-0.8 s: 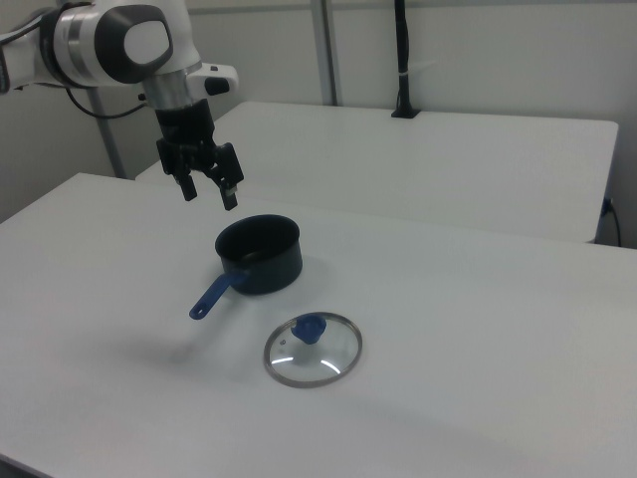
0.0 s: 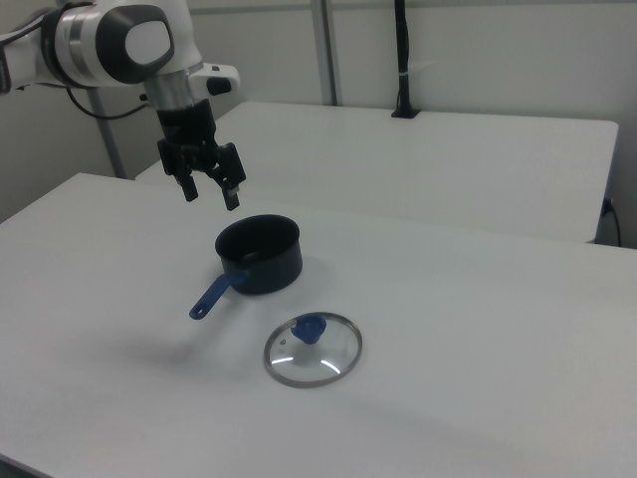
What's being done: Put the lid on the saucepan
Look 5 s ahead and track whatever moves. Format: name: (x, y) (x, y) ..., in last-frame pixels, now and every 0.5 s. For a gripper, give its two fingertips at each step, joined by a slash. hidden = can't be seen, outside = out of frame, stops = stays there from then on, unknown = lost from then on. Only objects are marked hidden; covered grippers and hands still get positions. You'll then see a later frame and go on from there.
glass lid with blue knob: (313, 350) (313, 350) (313, 350) (313, 350) (313, 350) (314, 347) (315, 345) (305, 326) (272, 266) (243, 214) (252, 226)
gripper: (234, 208)/(196, 200) (278, 218)/(233, 212) (330, 251)/(278, 244) (368, 313)/(313, 309) (344, 333)/(294, 329) (336, 334)/(293, 327) (326, 336)/(294, 330) (333, 309)/(304, 304) (292, 224)/(266, 217) (251, 205)/(227, 197) (260, 217)/(238, 210)

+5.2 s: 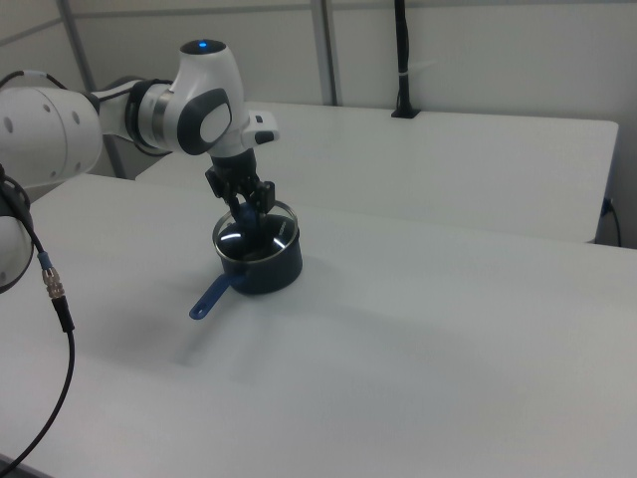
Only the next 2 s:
gripper: (262, 224)/(239, 217) (269, 226)/(236, 216) (271, 219)/(235, 208) (269, 204)/(231, 197) (261, 212)/(222, 205)

